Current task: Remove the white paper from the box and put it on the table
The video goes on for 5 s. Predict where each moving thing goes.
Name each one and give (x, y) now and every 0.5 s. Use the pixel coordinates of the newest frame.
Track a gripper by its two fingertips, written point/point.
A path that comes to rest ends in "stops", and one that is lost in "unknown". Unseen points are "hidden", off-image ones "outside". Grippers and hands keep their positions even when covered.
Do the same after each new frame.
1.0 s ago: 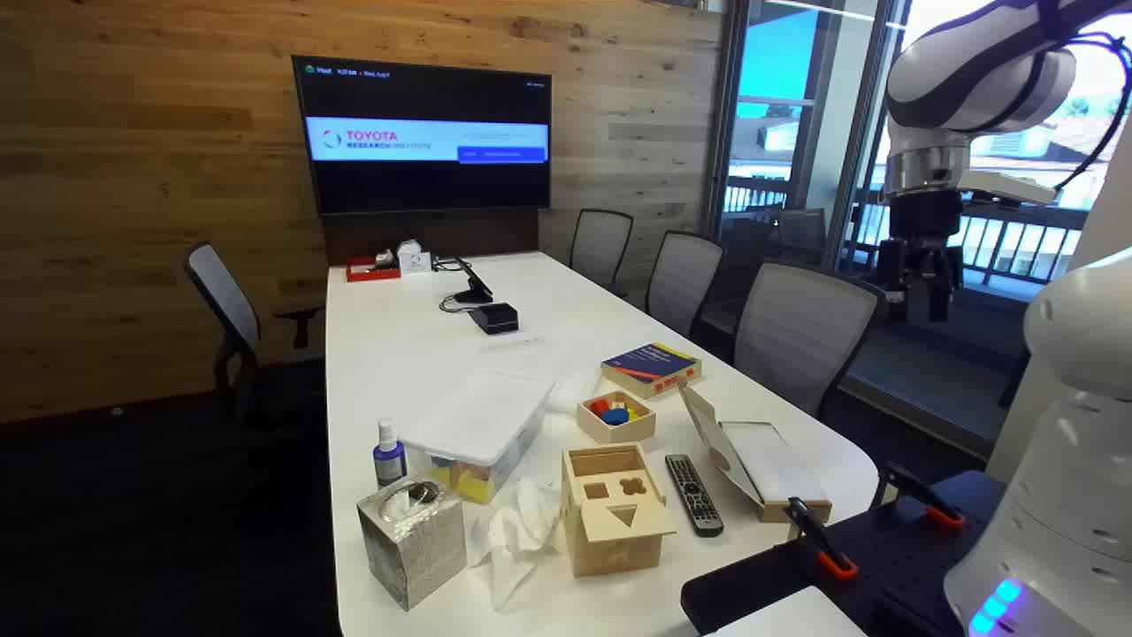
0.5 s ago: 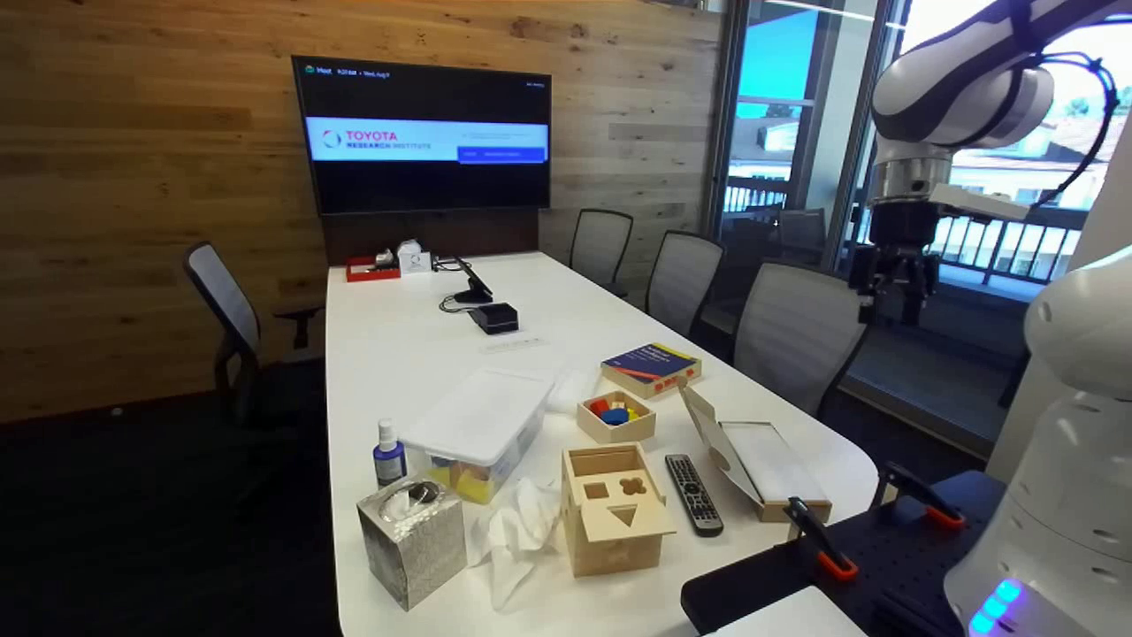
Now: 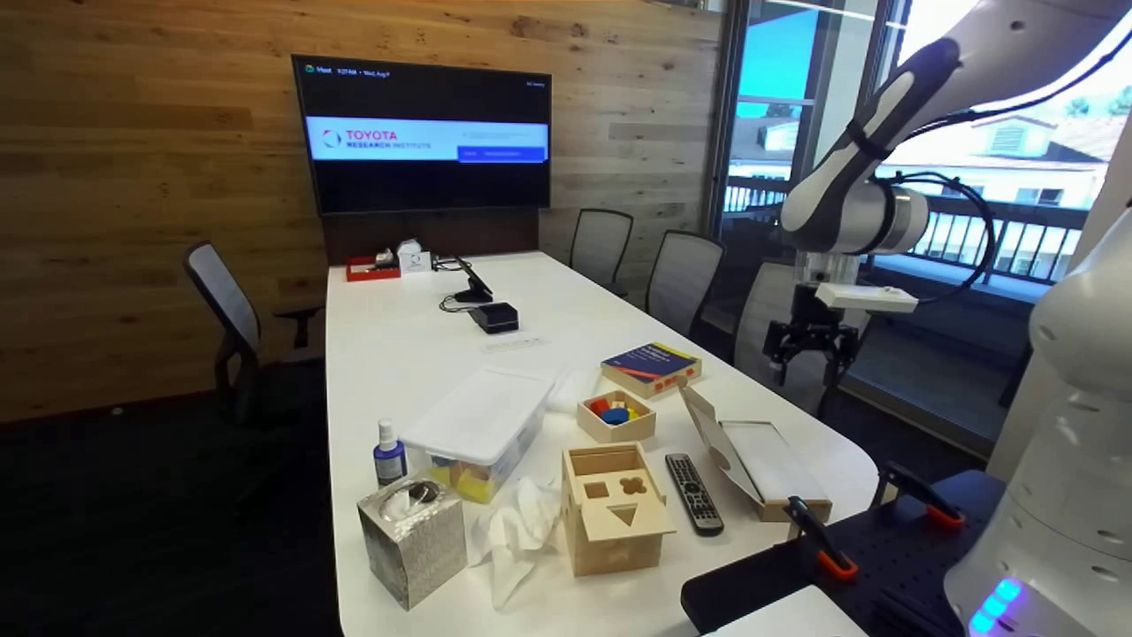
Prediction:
gripper: (827, 384)/(781, 383) (812, 443)/(766, 436) (798, 472)/(754, 463) (780, 470)/(753, 465) (764, 474)/(763, 474) (762, 471)/(762, 471) (771, 447)/(754, 443) (772, 448)/(734, 436) (795, 457)/(752, 446) (796, 461)/(751, 456) (797, 461)/(751, 461)

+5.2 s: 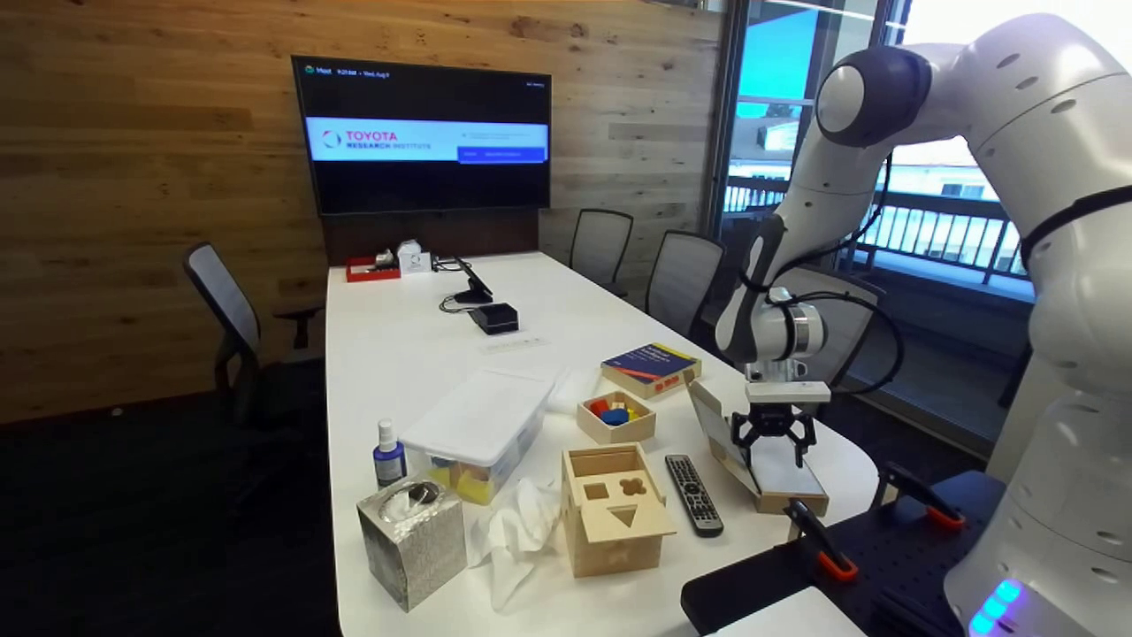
white paper sheet: (769, 455) (769, 455) (769, 455) (769, 455) (769, 455) (771, 444) (774, 417) (796, 396) (824, 421) (827, 463) (846, 462)
cardboard box with hinged lid: (752, 457) (750, 457) (747, 457) (743, 454) (740, 452) (735, 445) stops
gripper: (797, 465)/(752, 465) (798, 469)/(752, 469) (794, 468)/(749, 473) (779, 472)/(754, 476) (771, 472)/(769, 472) (768, 464)/(768, 464) (777, 415)/(777, 415) (805, 376)/(805, 376) (838, 422)/(838, 422) (831, 453)/(831, 453) (833, 453)/(816, 451)

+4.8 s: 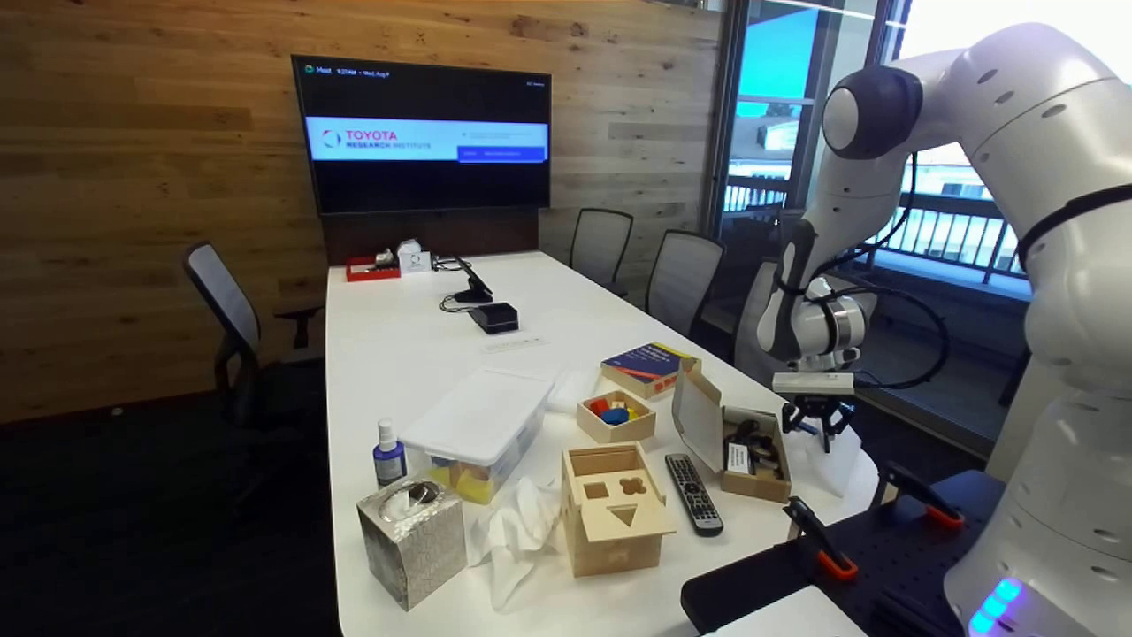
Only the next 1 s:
white paper sheet: (833, 457) (863, 469) (863, 469)
gripper: (827, 450)/(820, 450) (836, 454)/(803, 448) (807, 432)/(766, 418)

